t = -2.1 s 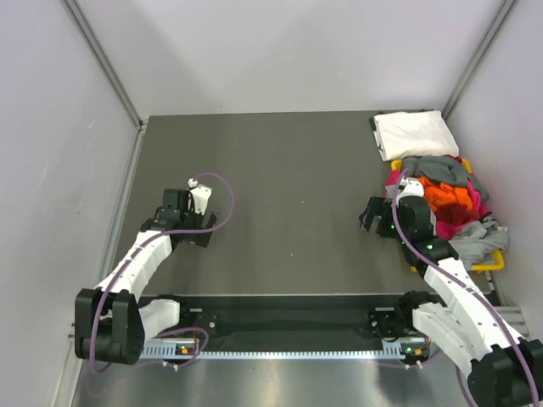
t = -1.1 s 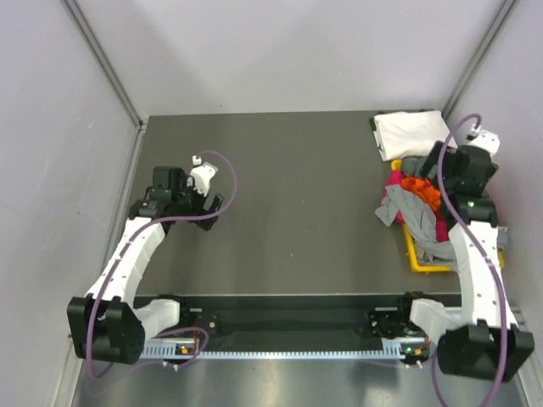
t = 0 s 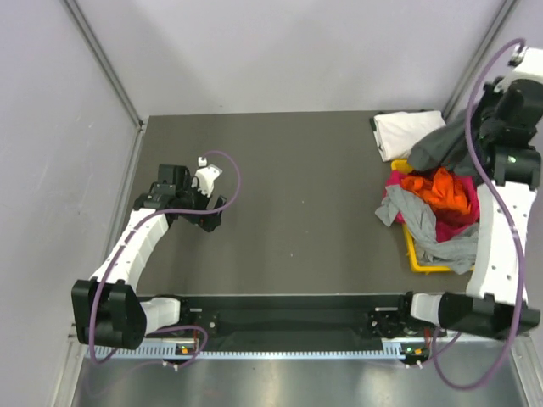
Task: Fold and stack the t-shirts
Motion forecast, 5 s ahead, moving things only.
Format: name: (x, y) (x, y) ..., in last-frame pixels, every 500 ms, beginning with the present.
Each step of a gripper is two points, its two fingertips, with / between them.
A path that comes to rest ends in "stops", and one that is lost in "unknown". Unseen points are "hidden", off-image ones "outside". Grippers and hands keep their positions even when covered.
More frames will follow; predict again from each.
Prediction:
dark grey t-shirt: (452, 148) (405, 134) (301, 172) (312, 176) (312, 176) (304, 185) (288, 205) (304, 202) (305, 203) (305, 203) (299, 203)
robot's left gripper: (198, 208)/(220, 222) (190, 206)/(214, 219) (170, 193)/(197, 201) (181, 193)/(206, 203) (184, 197)/(208, 206) (184, 198)/(208, 206) (183, 198)/(207, 206) (209, 193)/(229, 205) (244, 159)/(262, 171) (261, 171)/(271, 177) (259, 183)/(259, 183)
robot's right gripper: (488, 103)/(489, 103) (450, 26)/(451, 26) (310, 117)/(310, 117) (353, 171)/(374, 174) (286, 202)/(305, 191) (286, 209)/(287, 209) (283, 174)/(283, 174) (379, 181)/(384, 182) (338, 183)/(358, 185) (299, 204)/(317, 206) (326, 210)/(327, 210)

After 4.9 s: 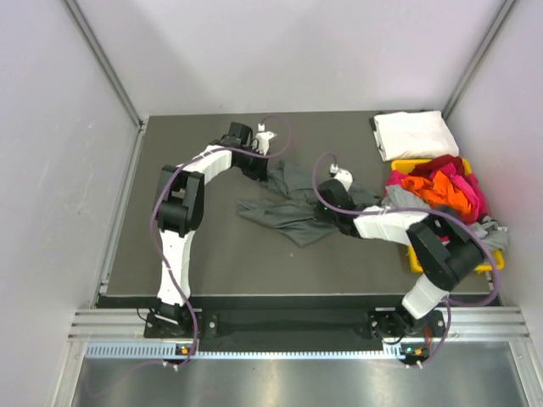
dark grey t-shirt: (305, 203) (277, 202) (270, 204) (265, 202) (264, 203) (264, 203) (267, 203) (270, 195) (269, 185) (260, 146) (260, 107)
robot's left gripper: (267, 180)/(267, 180) (194, 186)/(194, 186) (165, 190)/(165, 190) (187, 193)/(193, 195) (177, 196)/(190, 201) (182, 207)/(195, 219) (192, 211)/(193, 212) (157, 175)/(157, 175) (131, 152)/(131, 152) (133, 89)/(133, 89) (143, 116)/(143, 116)
robot's right gripper: (317, 210)/(318, 210) (340, 201)/(340, 201) (355, 189)/(355, 189) (345, 148)/(355, 149) (308, 194)/(328, 193) (317, 214)/(318, 214) (334, 211)/(334, 211) (358, 177)/(358, 177) (382, 159)/(383, 159) (355, 66)/(355, 66) (367, 110)/(367, 110)

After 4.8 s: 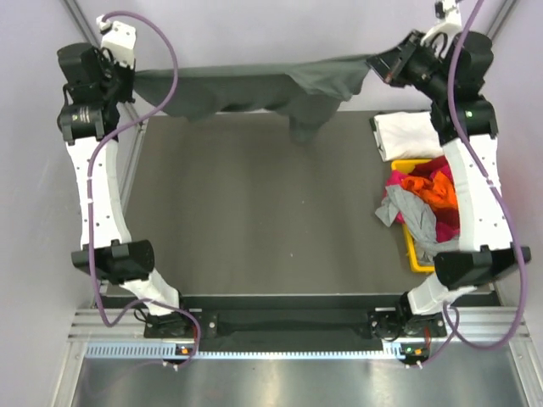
dark grey t-shirt: (259, 92) (262, 130) (266, 169) (268, 193) (270, 189) (270, 189) (270, 193) (271, 204) (271, 215) stops
robot's left gripper: (125, 78)/(125, 78) (172, 205)/(172, 205) (173, 250)/(173, 250) (178, 220)/(178, 220) (178, 205)/(179, 206) (168, 189)/(176, 194) (180, 223)/(188, 233) (184, 226)/(184, 226) (174, 248)/(184, 262) (170, 177)/(186, 183) (175, 178)/(190, 180)
robot's right gripper: (369, 58)/(370, 58) (351, 207)/(352, 208) (350, 246)/(350, 246) (340, 207)/(340, 207) (339, 195)/(340, 195) (353, 196)/(368, 198) (346, 220)/(354, 222) (354, 233)/(355, 234) (358, 252)/(372, 258) (349, 152)/(366, 154) (322, 158)/(333, 158)

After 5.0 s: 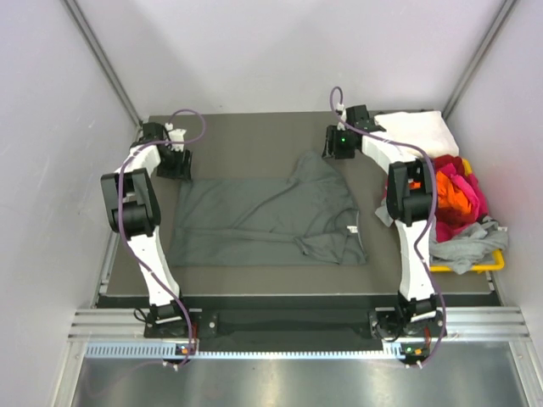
dark grey t-shirt: (271, 218) (271, 218) (271, 218) (269, 227) (268, 234) (268, 235) (268, 235) (266, 230) (267, 224) (268, 222) (263, 221)
robot's left gripper: (175, 178)/(190, 180) (183, 179)/(192, 180) (190, 186)/(190, 186) (175, 203)/(175, 203) (175, 213)/(175, 213) (162, 206)/(176, 212) (172, 205)/(186, 210) (180, 219)/(180, 219) (178, 248)/(187, 253) (172, 232)/(184, 238) (179, 229)/(194, 236)
robot's right gripper: (322, 158)/(333, 158) (317, 163)/(318, 163) (322, 159)/(322, 159) (338, 205)/(338, 205) (341, 229)/(341, 229) (341, 228)/(357, 231) (342, 209)/(356, 211) (339, 197)/(339, 198) (316, 156)/(328, 158) (342, 177)/(362, 180) (348, 190)/(351, 191)

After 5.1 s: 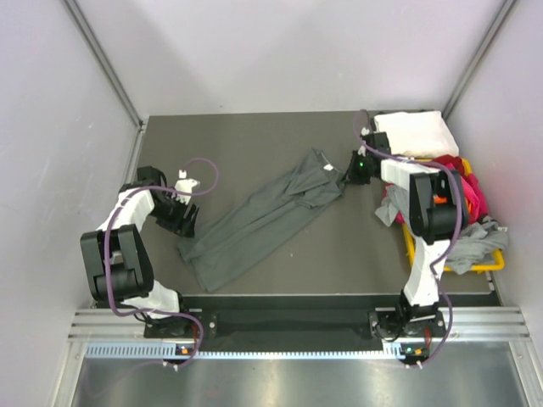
dark grey t-shirt: (261, 220) (273, 198) (273, 198) (273, 198) (275, 200) (291, 209) (291, 209) (292, 209) (292, 194) (293, 183) (293, 181)
robot's left gripper: (180, 229)/(195, 236) (206, 235)/(219, 246) (205, 237)/(218, 248) (205, 230)/(219, 241) (205, 227)/(219, 239) (249, 236)/(253, 253) (259, 270)/(250, 290) (257, 282)/(256, 283) (259, 226)/(259, 226) (265, 186)/(265, 186) (266, 179)/(266, 180)
robot's right gripper: (343, 181)/(344, 181) (320, 130)/(326, 135) (341, 152)/(359, 162) (282, 253)/(300, 258) (272, 264)/(272, 264) (316, 278)/(317, 279) (316, 277)/(325, 281) (317, 283)/(318, 284) (314, 241)/(314, 241) (318, 199)/(318, 199) (318, 185)/(326, 190)

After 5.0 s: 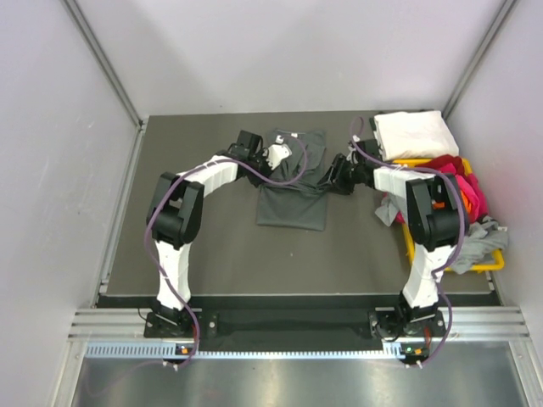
dark grey t-shirt: (293, 181) (293, 181) (293, 181) (294, 180) (294, 180) (292, 188) (290, 205) (284, 220) (286, 204) (288, 198) (288, 197)
robot's left gripper: (265, 179)/(266, 181) (252, 155)/(260, 162) (252, 190)/(258, 199) (264, 214)/(268, 230) (260, 217)/(262, 233) (262, 220)/(262, 220) (245, 241)/(245, 241) (243, 229)/(243, 229) (259, 170)/(259, 170) (264, 166)/(264, 166) (249, 153)/(259, 163)
robot's right gripper: (319, 184)/(328, 190) (326, 177)/(334, 179) (301, 190)/(306, 191) (319, 171)/(326, 172) (318, 230)/(333, 233) (317, 228)/(318, 228) (315, 257)/(315, 258) (321, 247)/(321, 247) (326, 196)/(326, 196) (329, 187)/(330, 187) (330, 179)/(345, 184)

